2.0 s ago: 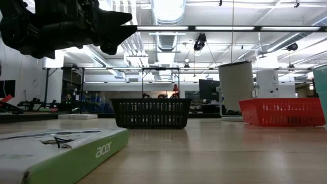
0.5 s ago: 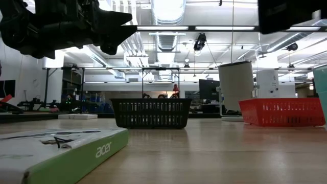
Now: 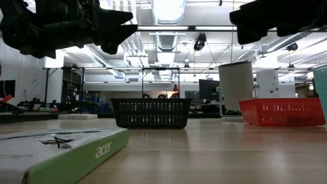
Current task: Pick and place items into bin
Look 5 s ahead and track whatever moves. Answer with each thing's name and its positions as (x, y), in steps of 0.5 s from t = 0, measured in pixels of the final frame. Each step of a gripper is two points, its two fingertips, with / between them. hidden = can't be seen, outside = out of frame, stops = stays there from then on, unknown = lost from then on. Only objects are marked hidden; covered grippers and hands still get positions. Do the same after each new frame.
robot's left gripper: (138, 26)/(133, 17) (138, 36)/(133, 18) (137, 54)/(136, 35) (139, 68)/(147, 48) (113, 66)/(127, 50) (64, 70)/(87, 54) outside outside outside outside outside
robot's right gripper: (240, 11)/(232, 16) (228, 17)/(222, 20) (213, 16)/(209, 18) (208, 16)/(205, 18) (207, 17)/(205, 18) (207, 17)/(205, 19) (207, 17)/(205, 18) (207, 16)/(205, 17) (207, 17)/(205, 18) (207, 20)/(205, 21) (207, 20)/(205, 21)

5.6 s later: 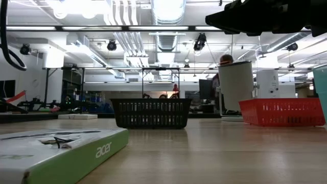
green braided cable bundle: hidden hidden hidden hidden hidden hidden (6, 102) (18, 78) (31, 54) (65, 40) (112, 32)
robot's left gripper: outside outside outside outside outside outside outside outside (33, 70)/(32, 70) (56, 35)/(55, 35) (119, 30)/(119, 29)
robot's right gripper: (207, 20)/(205, 21) (207, 20)/(205, 21) (207, 20)/(205, 21) (208, 20)/(205, 21) (208, 20)/(205, 21) (207, 20)/(205, 21) (208, 20)/(205, 21) (205, 16)/(203, 17) (206, 13)/(201, 16) outside/(206, 0) outside/(207, 2)

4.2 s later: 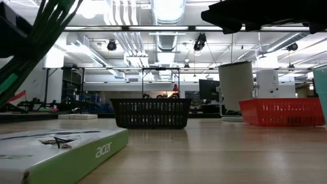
green braided cable bundle: (36, 45) (84, 37) (129, 33) (163, 29) (185, 23) (204, 23) (216, 21) (220, 21) stops
robot's left gripper: (40, 53)/(39, 52) (78, 40)/(77, 40) (137, 40)/(137, 40) (165, 30)/(165, 30) (193, 32)/(193, 32) (206, 23)/(206, 23) (221, 24)/(221, 24) (222, 21)/(222, 21) (223, 18)/(223, 18) stops
robot's right gripper: (208, 11)/(201, 17) outside outside/(207, 3) outside/(209, 5) outside/(206, 8) outside/(206, 8) (219, 0)/(207, 11) (219, 2)/(206, 13) (218, 4)/(207, 13) (215, 7)/(210, 11) (213, 9)/(212, 10)

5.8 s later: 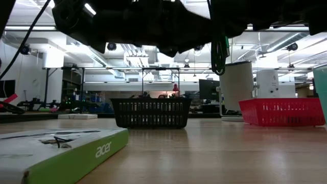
green braided cable bundle: (219, 21) (219, 24) (220, 27) (219, 31) (222, 34) (228, 31) (242, 35) (262, 43) (275, 42) (291, 36) (311, 36)
robot's left gripper: (218, 34)/(221, 27) (202, 46)/(202, 38) (173, 63)/(171, 56) (155, 41)/(152, 36) (155, 37)/(152, 33) (155, 38)/(152, 35) (155, 38)/(152, 35) (155, 38)/(152, 35) (155, 38)/(152, 35) (156, 37)/(153, 34) (156, 34)/(154, 31)
robot's right gripper: (213, 9)/(212, 10) (214, 12)/(212, 13) (214, 16)/(213, 17) (211, 28)/(210, 29) (211, 22)/(210, 24) (220, 36)/(220, 38) (226, 30)/(226, 32) (244, 41)/(244, 42) (254, 43)/(254, 45) (275, 39)/(276, 41) outside

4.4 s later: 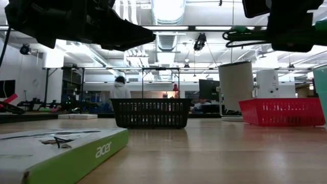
green braided cable bundle: (286, 37) (309, 35) (322, 39) hidden hidden hidden hidden hidden hidden hidden hidden
teal plastic bin: (323, 95) (323, 95) (323, 95) (323, 95) (323, 95) (324, 93) (324, 93) (320, 104) (319, 104) (317, 106) (316, 106)
robot's right gripper: (270, 39)/(270, 41) (319, 33)/(319, 35) outside outside outside outside outside outside outside outside outside

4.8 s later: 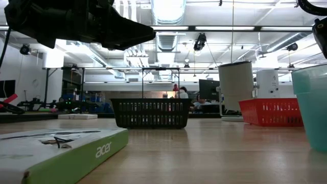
robot's left gripper: (156, 35)/(153, 31) (156, 35)/(153, 32) (156, 36)/(153, 33) (156, 36)/(153, 33) (156, 36)/(153, 33) (155, 41)/(151, 39) (154, 46)/(150, 46) (153, 50)/(148, 51) (152, 53)/(147, 54) (150, 55)/(146, 57) (152, 52)/(148, 53)
robot's right gripper: outside outside outside outside (181, 0)/(175, 6) outside (265, 13)/(258, 16) (264, 12)/(260, 14) (258, 21)/(255, 23) (270, 11)/(265, 13) (283, 0)/(278, 3)

